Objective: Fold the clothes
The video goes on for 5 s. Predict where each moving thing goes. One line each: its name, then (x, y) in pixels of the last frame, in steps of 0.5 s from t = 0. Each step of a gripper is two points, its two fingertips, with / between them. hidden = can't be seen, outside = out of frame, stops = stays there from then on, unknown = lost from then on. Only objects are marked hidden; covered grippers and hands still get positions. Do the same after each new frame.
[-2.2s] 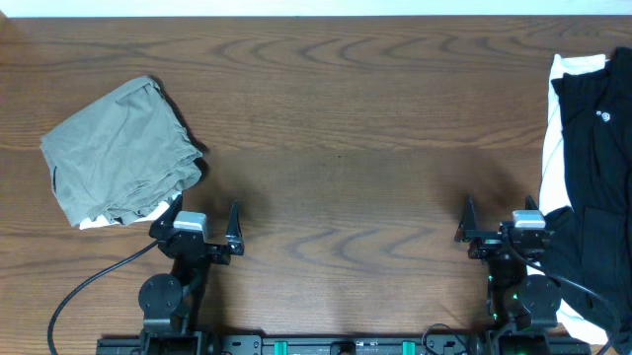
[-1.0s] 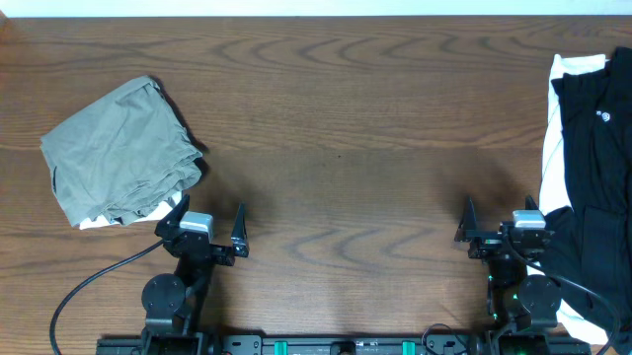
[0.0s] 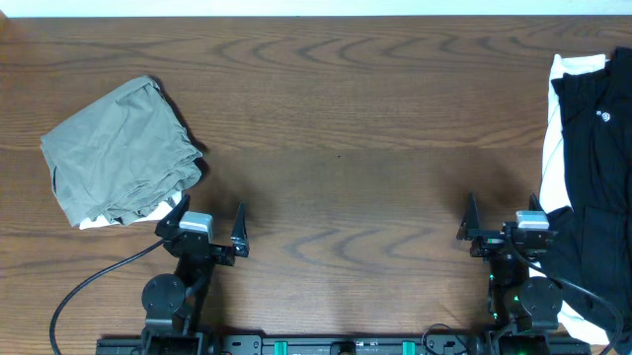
black t-shirt: (595, 181) (595, 181) (595, 181) (594, 181) (591, 179) (590, 160) (589, 141) (506, 141) (451, 147) stops
robot's left gripper: (194, 189)/(247, 202) (198, 193)/(248, 201) (197, 166)/(248, 169) (205, 158)/(254, 160) (205, 158)/(254, 160) (205, 158)/(254, 160) (206, 158)/(255, 159) (206, 155)/(255, 156) (206, 147)/(255, 149) (268, 110)/(307, 113) (344, 142)/(374, 139)
robot's right gripper: (473, 194)/(529, 195) (481, 202)/(534, 211) (495, 186)/(552, 197) (549, 181)/(597, 212) (608, 220)/outside (597, 223)/(613, 244) (627, 178)/(627, 178) (452, 121)/(460, 123) (440, 145)/(464, 147) (508, 174)/(542, 189) (506, 180)/(542, 196)

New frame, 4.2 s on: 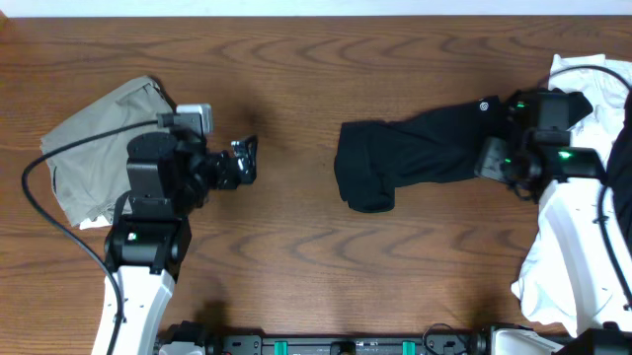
black t-shirt: (451, 147) (451, 147) (451, 147) (451, 147) (449, 146) (446, 145) (361, 150) (355, 154) (358, 155) (360, 156) (371, 165)
robot's left gripper: (212, 125)/(261, 129) (318, 110)/(351, 113) (344, 149)/(372, 144) (352, 133)/(377, 130) (357, 139)/(370, 136) (357, 131)/(357, 131) (270, 136)/(271, 136) (270, 151)/(271, 151) (268, 151)/(269, 150) (263, 150)/(270, 150) (251, 150)/(272, 146)
robot's right gripper: (483, 157)/(512, 166) (506, 178)/(542, 194) (506, 180)/(542, 196) (506, 180)/(542, 196) (506, 180)/(542, 196) (505, 182)/(542, 198) (498, 170)/(536, 187) (418, 135)/(448, 137) (388, 133)/(414, 133) (394, 148)/(394, 148) (423, 213)/(425, 213)

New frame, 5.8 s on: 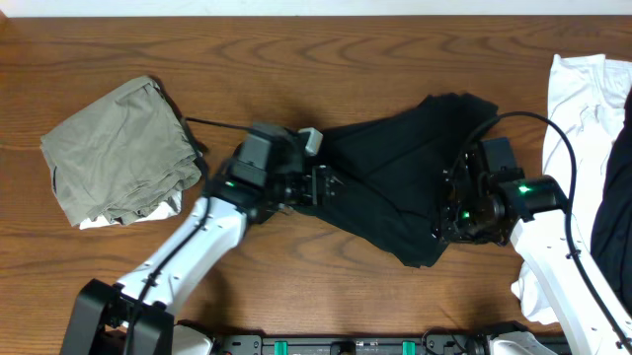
black t-shirt: (378, 176) (378, 176) (378, 176) (366, 172) (346, 178) stops
robot's left gripper: (336, 176)/(356, 179) (364, 186)/(386, 178) (372, 189)/(373, 188) (349, 193)/(349, 193) (288, 235)/(289, 235) (277, 232)/(278, 232) (278, 226)/(279, 226) (279, 226)/(279, 226) (279, 225)/(280, 225) (279, 219)/(280, 219) (277, 211)/(278, 210)
robot's right gripper: (435, 230)/(450, 231) (440, 217)/(456, 220) (441, 217)/(457, 220) (445, 205)/(463, 208) (454, 171)/(476, 177) (478, 143)/(500, 153) (473, 141)/(493, 150) (463, 129)/(482, 138) (466, 141)/(476, 145) (472, 152)/(472, 152) (505, 131)/(513, 135)

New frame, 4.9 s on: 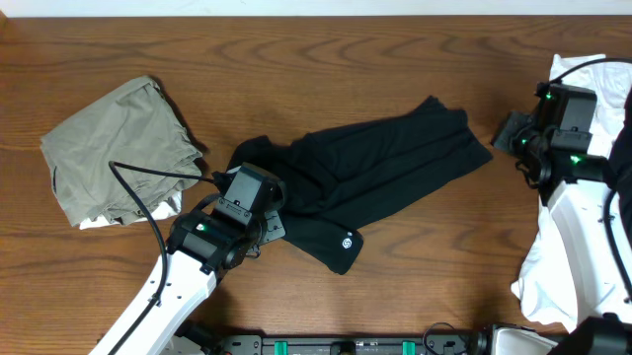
black t-shirt: (348, 178) (348, 178) (348, 178) (350, 175) (365, 163) (377, 129) (389, 84) (375, 50) (375, 124) (371, 152) (368, 155)
robot's left gripper: (278, 211)/(279, 211) (277, 210)/(278, 210) (277, 210)/(278, 210) (276, 204)/(277, 204) (232, 136)/(233, 135) (211, 96)/(212, 96) (260, 4)/(261, 3) (239, 6)/(240, 5) (275, 172)/(276, 171) (266, 199)/(267, 199) (241, 191)/(274, 189)
robot's right gripper: (511, 127)/(511, 127) (474, 141)/(486, 147) (472, 144)/(472, 144) (501, 139)/(501, 139) (571, 133)/(571, 133) (621, 108)/(621, 108) (563, 61)/(563, 61) (604, 60)/(604, 60) (539, 183)/(539, 183) (537, 193)/(537, 193) (538, 191)/(538, 191)

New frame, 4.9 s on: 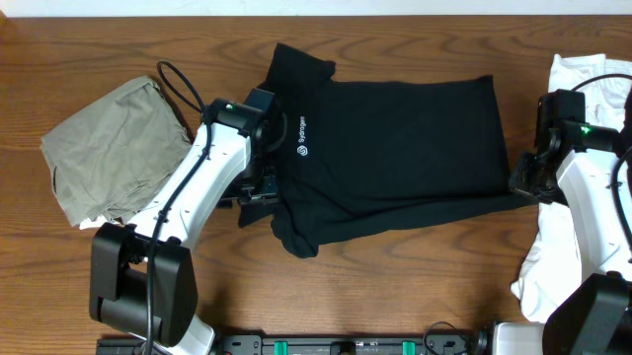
black t-shirt: (368, 155) (368, 155) (368, 155) (362, 153) (357, 146) stops
robot's left gripper: (244, 195)/(275, 193) (227, 139)/(262, 130) (266, 154)/(273, 153) (248, 141)/(256, 140) (235, 136)/(255, 132) (229, 121)/(261, 115) (265, 203)/(298, 198) (283, 242)/(314, 235) (292, 230)/(320, 220) (292, 228)/(316, 216) (294, 228)/(314, 216)

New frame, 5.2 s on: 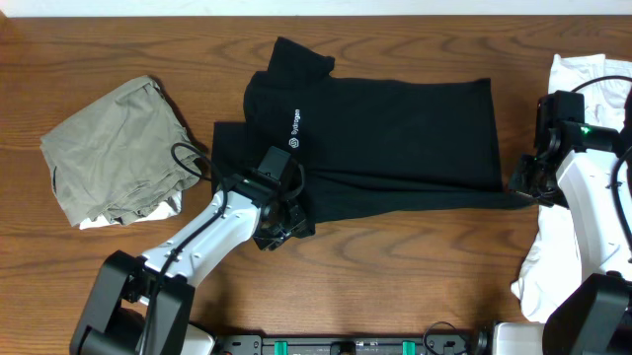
robot's left gripper: (297, 228)/(311, 219) (293, 238)/(294, 238) (283, 211)/(284, 210) (270, 176)/(272, 176) (265, 166)/(266, 165) (254, 158)/(256, 156) (257, 165)/(259, 163) (257, 165)/(259, 163) (256, 165)/(259, 163) (256, 165)/(259, 163) (258, 160)/(260, 158)
robot's right gripper: (535, 195)/(538, 196) (535, 194)/(538, 195) (536, 198)/(537, 198) (539, 187)/(541, 187) (540, 166)/(544, 168) (526, 170)/(528, 171) (504, 179)/(510, 181) (491, 175)/(506, 182) (490, 173)/(507, 180) (485, 177)/(501, 184) (492, 179)/(492, 179)

